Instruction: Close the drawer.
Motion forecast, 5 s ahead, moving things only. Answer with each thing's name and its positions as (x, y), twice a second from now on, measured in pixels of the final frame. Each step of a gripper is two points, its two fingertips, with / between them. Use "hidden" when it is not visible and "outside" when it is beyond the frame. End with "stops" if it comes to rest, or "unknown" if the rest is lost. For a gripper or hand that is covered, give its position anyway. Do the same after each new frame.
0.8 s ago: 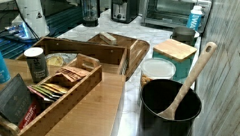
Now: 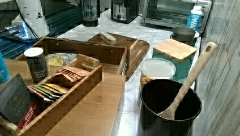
wooden drawer: (76, 57) (76, 57) (76, 57) (76, 57) (76, 57) (76, 57) (75, 59) (73, 61) (69, 66) hidden hidden
black robot gripper: outside outside (113, 38)/(115, 36) (109, 39)/(110, 38) (102, 42)/(103, 41) (95, 45)/(96, 44) (92, 48)/(93, 46) (89, 51)/(91, 50) (85, 58)/(87, 56) (81, 64)/(83, 63) (78, 68)/(80, 67)

